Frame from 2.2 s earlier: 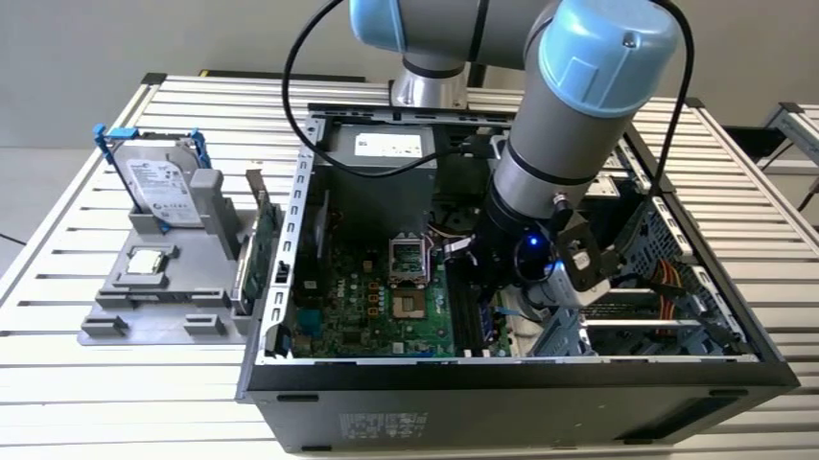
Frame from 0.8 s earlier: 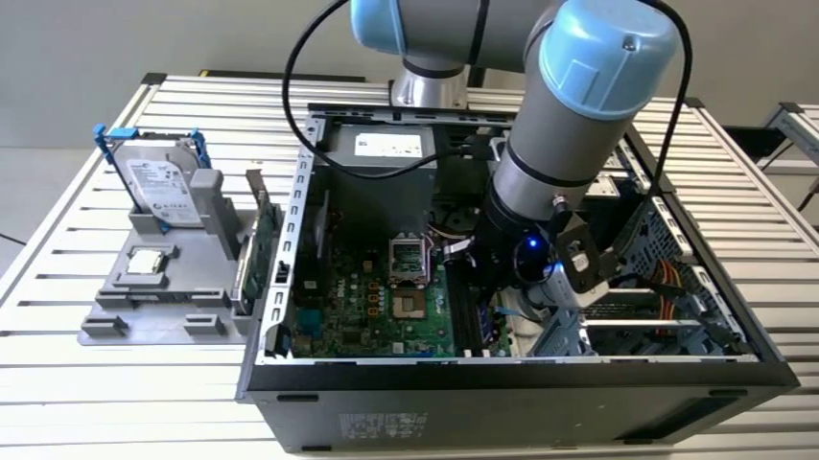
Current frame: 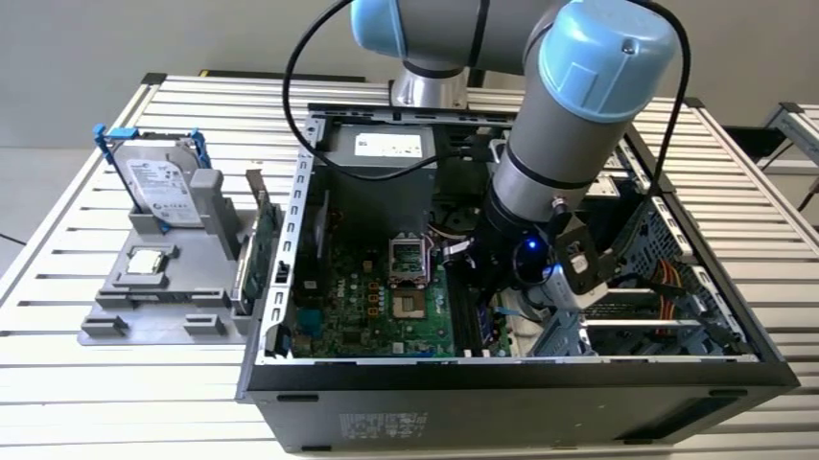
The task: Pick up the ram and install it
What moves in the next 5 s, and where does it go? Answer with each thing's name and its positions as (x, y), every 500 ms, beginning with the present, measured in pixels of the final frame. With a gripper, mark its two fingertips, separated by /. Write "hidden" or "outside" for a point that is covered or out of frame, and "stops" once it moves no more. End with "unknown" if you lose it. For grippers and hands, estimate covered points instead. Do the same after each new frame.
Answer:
gripper: (480, 300)/(480, 300) (480, 300)/(480, 300) (480, 301)/(480, 301) (479, 302)/(479, 302) (479, 302)/(479, 302) (516, 297)/(447, 295) (519, 291)/(448, 289) (524, 281)/(451, 279) (485, 284)/(485, 284) stops

